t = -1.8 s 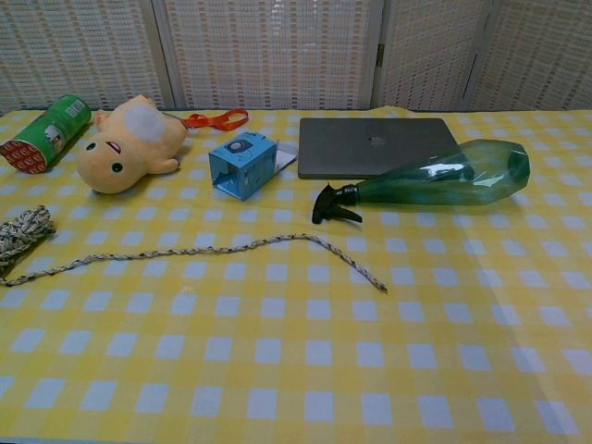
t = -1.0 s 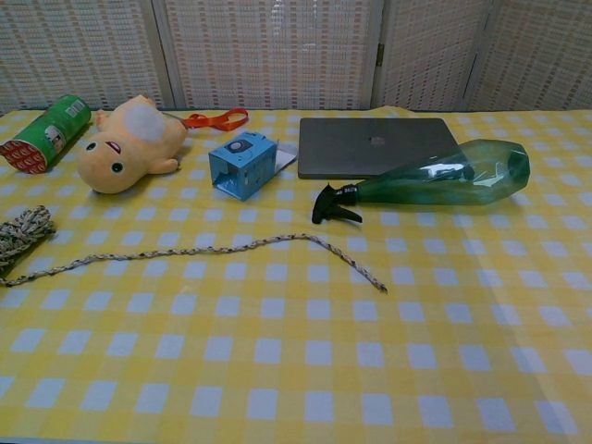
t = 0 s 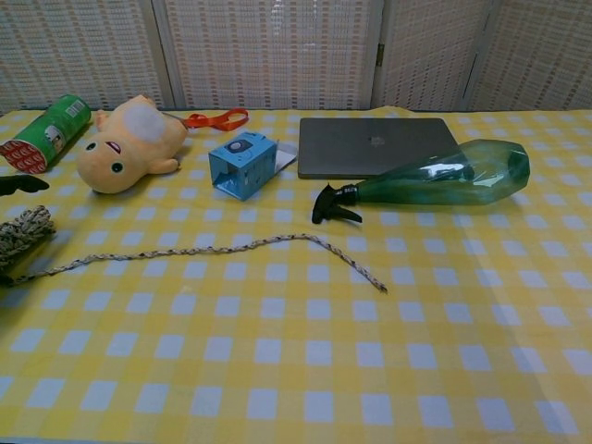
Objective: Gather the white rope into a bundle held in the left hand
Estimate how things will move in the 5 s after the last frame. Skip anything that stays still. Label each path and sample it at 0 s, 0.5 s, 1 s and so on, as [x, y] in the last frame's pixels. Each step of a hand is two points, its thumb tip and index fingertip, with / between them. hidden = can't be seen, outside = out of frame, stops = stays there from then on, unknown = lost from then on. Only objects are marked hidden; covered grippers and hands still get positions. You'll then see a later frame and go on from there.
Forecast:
white speckled rope: [44, 242] [44, 242] [43, 247] [43, 241] [52, 201] [68, 160] [72, 156] [74, 162] [74, 168] [74, 172] [75, 176]
left robot hand: [11, 280]/[48, 186] [0, 276]/[12, 210] [0, 270]/[5, 233] outside [7, 205]/[13, 166] [37, 174]/[44, 134] [43, 172]/[51, 130] [45, 177]/[55, 134] [46, 184]/[57, 142] [47, 188]/[58, 145] [49, 192]/[59, 150]
right robot hand: outside outside outside outside outside [512, 171]/[474, 120] [413, 220]/[397, 193] [369, 254]/[362, 233] [361, 270]/[355, 250] [359, 277]/[354, 257] [355, 279]/[353, 263]

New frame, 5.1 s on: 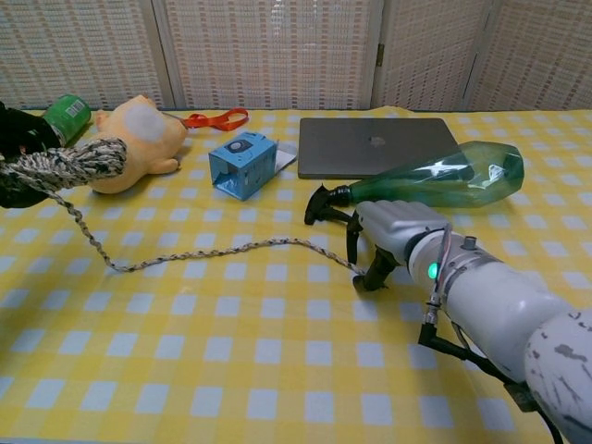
white speckled rope: [75, 177] [74, 179] [74, 179] [88, 130] [131, 97] [212, 94] [209, 68] [144, 22] [110, 3] [97, 4] [115, 23]
left robot hand: [49, 193]/[59, 151] [47, 196]/[57, 154] [47, 195]/[57, 154] [67, 144]/[76, 99] [121, 113]/[129, 62] [213, 112]/[219, 49] [242, 88]/[237, 17] outside outside outside [143, 33]/[139, 0]
right robot hand: [354, 279]/[352, 264] [360, 273]/[359, 266] [360, 268]/[361, 263] [357, 199]/[354, 192] [336, 117]/[332, 110] outside outside [412, 78]/[408, 71] [411, 140]/[406, 134] [388, 215]/[382, 209] [286, 125]/[279, 118]

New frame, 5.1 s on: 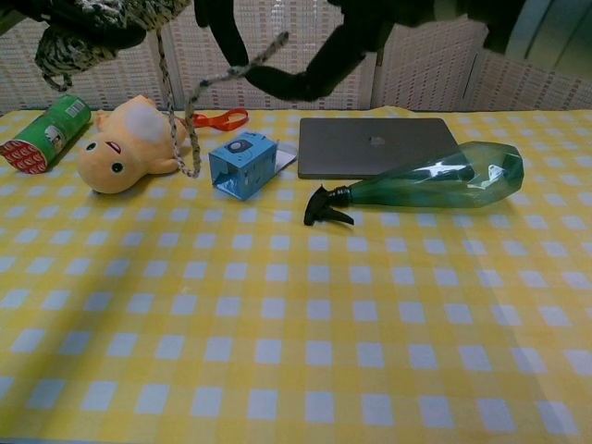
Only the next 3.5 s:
white speckled rope: [126, 31] [162, 52] [179, 55] [164, 47] [124, 19] [104, 5] [94, 2] [64, 7]
left robot hand: [143, 33]/[139, 0] [173, 65]/[164, 10] [194, 74]/[178, 8] [198, 45]/[176, 2] [157, 9]/[139, 0] outside outside outside
right robot hand: [248, 74]/[240, 66] outside outside outside [329, 35]/[326, 27] [329, 109]/[326, 103] [324, 131]/[320, 126] [367, 104]/[327, 25]

